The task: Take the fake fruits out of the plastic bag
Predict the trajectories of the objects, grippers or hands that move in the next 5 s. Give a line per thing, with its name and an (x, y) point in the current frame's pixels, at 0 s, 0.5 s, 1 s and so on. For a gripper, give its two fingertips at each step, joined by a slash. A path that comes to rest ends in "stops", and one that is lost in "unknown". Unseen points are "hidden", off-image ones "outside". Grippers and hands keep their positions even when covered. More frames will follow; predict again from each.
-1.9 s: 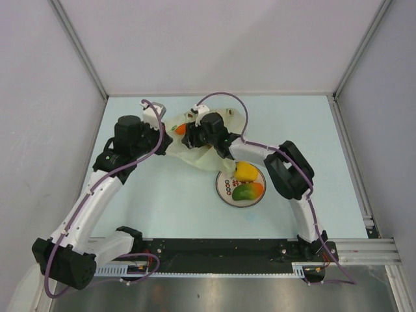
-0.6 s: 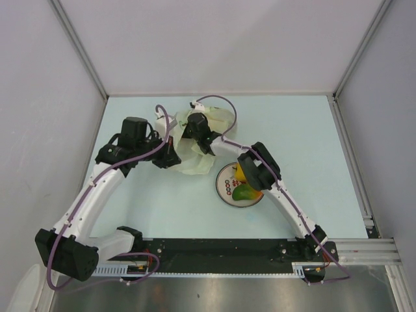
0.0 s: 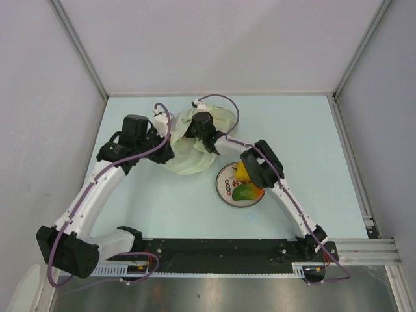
orange: hidden (186, 131) (194, 132) (214, 146) (227, 169) (225, 180) (225, 180) (226, 179) stops
robot's left gripper: (174, 155)/(174, 155) (162, 135)/(162, 135) (169, 128)/(169, 128) (170, 126)/(170, 126) (174, 127)/(174, 127) (177, 138)/(177, 138) (175, 143)/(175, 143) (175, 147)/(175, 147) (175, 147)/(175, 147) (170, 144)/(170, 144) (171, 139)/(171, 139)
robot's right gripper: (173, 129)/(185, 129) (179, 133)/(190, 130) (188, 144)/(195, 133) (218, 153)/(219, 137) (234, 178)/(227, 162) (228, 191)/(219, 176) (227, 186)/(220, 172) (230, 186)/(223, 173) (225, 180)/(217, 163) (201, 136)/(212, 118) (193, 149)/(207, 134)

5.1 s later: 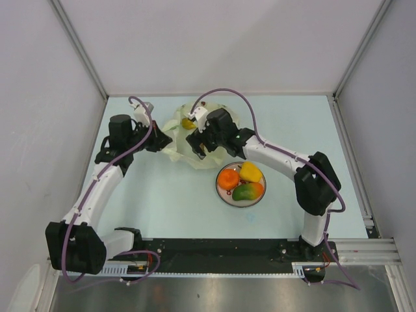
pale green plastic bag: (200, 135) (200, 135) (205, 133) (205, 134) (204, 134) (205, 130) stops
robot's left gripper: (171, 139)/(171, 139) (171, 134)/(171, 134) (179, 131)/(179, 131) (178, 131)/(178, 131) (176, 129)/(176, 129) (178, 127)/(178, 127) stops
robot's right gripper: (194, 150)/(208, 135) (212, 140)/(217, 135) (237, 108)/(248, 99) (200, 133)/(204, 126) (197, 141)/(200, 135) (202, 125)/(214, 112) (208, 128)/(219, 117) (210, 120)/(214, 115) (204, 103)/(207, 101) (206, 127)/(215, 118) (211, 128)/(212, 127)

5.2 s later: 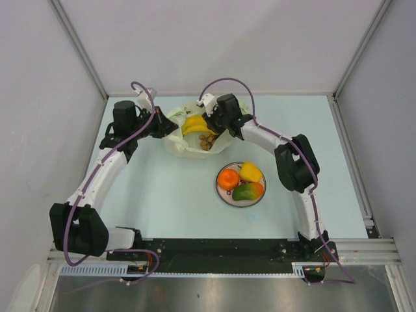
bunch of yellow bananas: (201, 125) (206, 105) (219, 135) (231, 153) (237, 158) (238, 153) (238, 156) (238, 158) (240, 160) stops
robot's right gripper: (210, 126)/(212, 123) (219, 107)/(222, 104) (235, 133)/(237, 129) (251, 160)/(253, 155) (253, 153)/(255, 149) (252, 151)/(254, 147) (253, 157)/(255, 153) (253, 159)/(255, 155) (255, 162)/(257, 158) stops

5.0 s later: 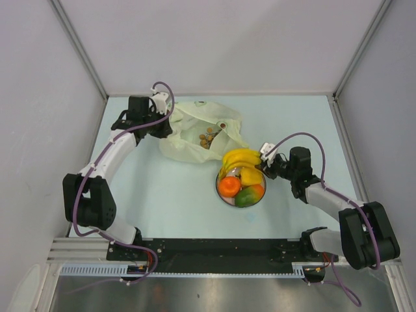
pale green plastic bag: (202, 132) (202, 132) (202, 132) (202, 131) (206, 124) (215, 112) (241, 112) (241, 123) (246, 122) (242, 121) (238, 121)
cluster of small tan longans: (209, 139) (209, 139) (209, 139) (209, 139) (209, 138) hidden (237, 118) (236, 127) (236, 125) stops
bunch of dark red grapes: hidden hidden hidden hidden hidden (224, 109) (249, 106) (254, 115) hidden hidden hidden
robot's left gripper: (172, 131)/(172, 131) (172, 130)/(172, 130) (172, 130)/(172, 130) (175, 128)/(175, 128) (179, 121)/(179, 121) (198, 97)/(198, 97) (219, 108)/(219, 108) (202, 132)/(202, 132) stops
robot's right gripper: (256, 164)/(258, 160) (257, 167)/(259, 163) (255, 169)/(264, 155) (243, 146)/(255, 132) (208, 127)/(212, 123) (254, 83)/(260, 83) (287, 77)/(294, 77) (239, 134)/(246, 129) (231, 119)/(237, 115) (233, 115)/(247, 110) (234, 113)/(237, 112)

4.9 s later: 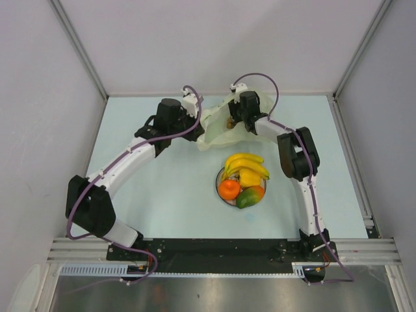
pale green plastic bag: (237, 121) (241, 121) (242, 121) (243, 121) (243, 121) (243, 121) (242, 122) (242, 123) (241, 123) (239, 122) (239, 112)
cluster of small tan longans: (235, 123) (234, 120) (237, 129) (239, 143) (240, 169) (241, 188) (241, 190) (240, 188) stops
robot's left gripper: (204, 131)/(204, 131) (205, 131)/(205, 131) (206, 127)/(206, 127) (204, 126)/(204, 126) (204, 127)/(204, 127) (204, 131)/(204, 131) (206, 135)/(206, 135) (207, 133)/(207, 133) (206, 128)/(206, 128) (208, 125)/(208, 125) (213, 103)/(213, 103)
robot's right gripper: (232, 114)/(240, 111) (233, 110)/(233, 110) (228, 109)/(228, 109) (233, 138)/(233, 138) (236, 174)/(236, 174) (230, 177)/(230, 177) (231, 180)/(231, 180) (233, 176)/(236, 173) (237, 150)/(242, 147) (247, 105)/(252, 101) (254, 109)/(257, 106)

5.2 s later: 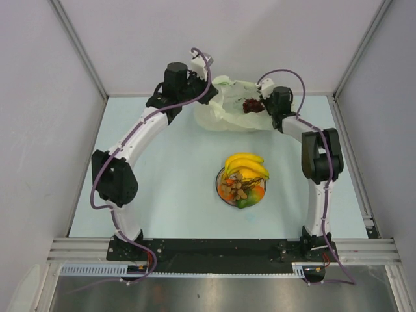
pale green plastic bag: (239, 107) (273, 119) (284, 130) (290, 132) (289, 129) (289, 129) (287, 127) (276, 120) (269, 120) (272, 120) (278, 109)
bunch of dark red grapes: (254, 106) (294, 119) (297, 130) (299, 131) (296, 138) (296, 138) (294, 133) (280, 119) (275, 113) (277, 116) (263, 112)
robot's left gripper: (218, 91)/(218, 91) (235, 116)/(235, 116) (245, 118)/(245, 118) (255, 119)/(255, 119) (260, 119)/(260, 119) (265, 125)/(265, 125) (262, 131)/(262, 131) (257, 129)/(257, 129) (254, 130)/(254, 130) (246, 128)/(246, 128) (237, 129)/(237, 129)
robot's right gripper: (271, 104)/(275, 101) (320, 112)/(328, 109) (279, 131)/(286, 126) (275, 152)/(281, 147) (284, 123)/(294, 118) (288, 111)/(299, 105) (284, 110)/(296, 104) (277, 108)/(289, 100) (264, 107)/(273, 100) (269, 108)/(269, 107) (263, 91)/(264, 91)

